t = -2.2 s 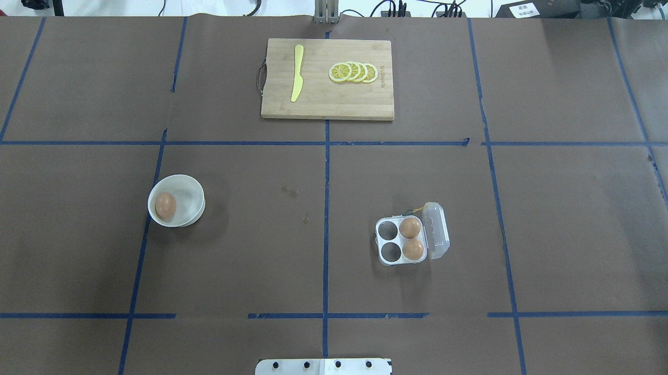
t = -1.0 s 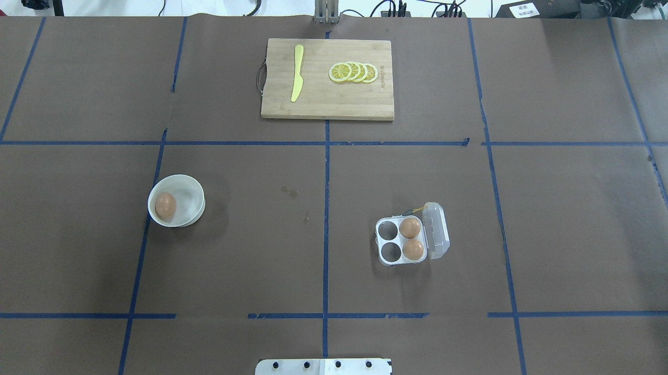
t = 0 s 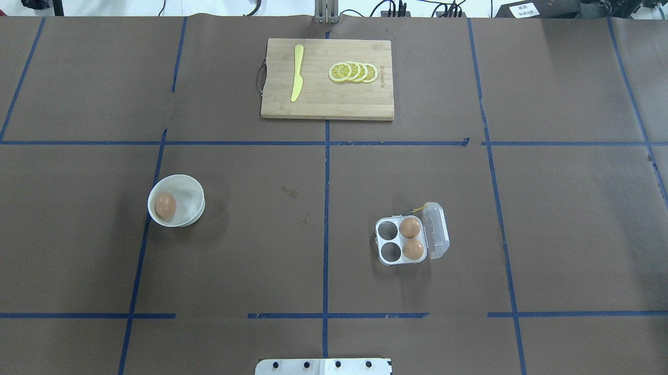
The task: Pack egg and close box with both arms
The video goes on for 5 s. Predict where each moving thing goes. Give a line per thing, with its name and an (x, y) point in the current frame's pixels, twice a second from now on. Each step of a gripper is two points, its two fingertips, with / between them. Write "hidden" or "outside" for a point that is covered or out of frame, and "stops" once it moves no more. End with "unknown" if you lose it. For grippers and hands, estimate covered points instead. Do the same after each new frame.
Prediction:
robot's left gripper: outside (31, 102)/(60, 124) (105, 149)/(140, 157) (156, 181)/(185, 178) (157, 193)/(187, 190) (156, 201)/(186, 198) (154, 204)/(184, 201) (157, 208)/(187, 206) (167, 208)/(196, 207) stops

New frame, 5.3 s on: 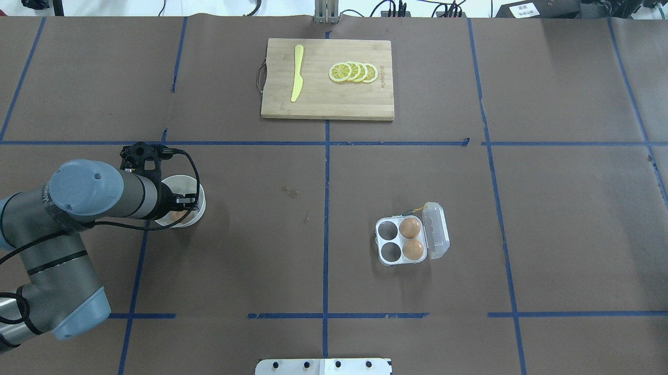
brown egg: (177, 209) (174, 191) (198, 157) (243, 132) (299, 148) (355, 178) (387, 208) (391, 221) (393, 232) (396, 236) (397, 245)
robot's left gripper: (175, 206)/(194, 205) (175, 191)/(195, 192) (190, 150)/(209, 153) (239, 123)/(256, 132) (309, 139)/(324, 151) (366, 169)/(381, 186) (389, 197)/(401, 216) (390, 214)/(400, 234) (392, 221)/(402, 241) (397, 226)/(406, 246) (398, 234)/(407, 253)

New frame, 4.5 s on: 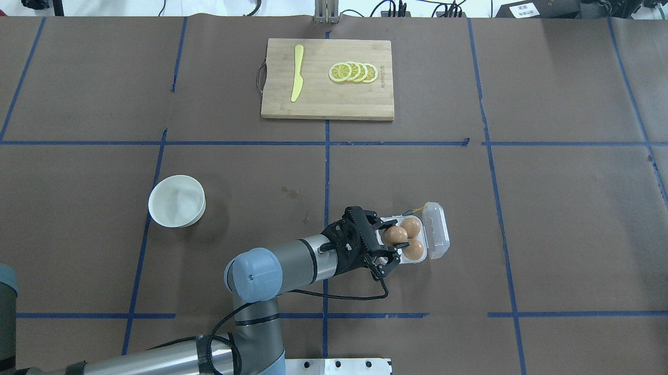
brown egg: (396, 236) (397, 245) (398, 248) (397, 250) (392, 251) stops
robot's left gripper: (397, 227)/(406, 246) (398, 234)/(407, 254) (399, 236)/(408, 255) (400, 235)/(411, 257) (400, 232)/(413, 259) (408, 224)/(423, 252) (402, 204)/(428, 237) (322, 149)/(356, 177) (164, 47)/(206, 66) (16, 44)/(59, 67) outside

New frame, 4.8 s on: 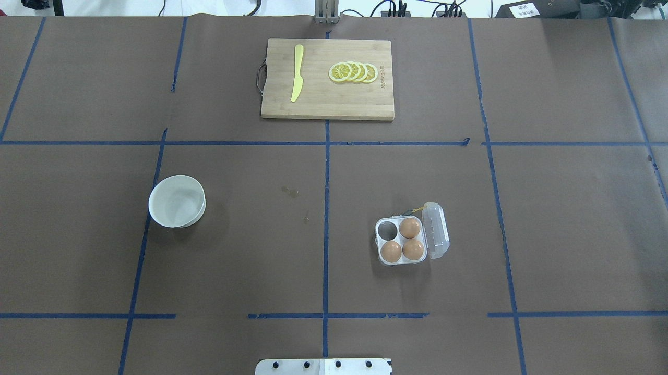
robot's right gripper: outside outside outside (566, 182)/(603, 182) (463, 206)/(499, 208) (393, 219)/(430, 223) (396, 209)/(436, 212) (448, 177)/(490, 175) (559, 150)/(602, 139) outside outside

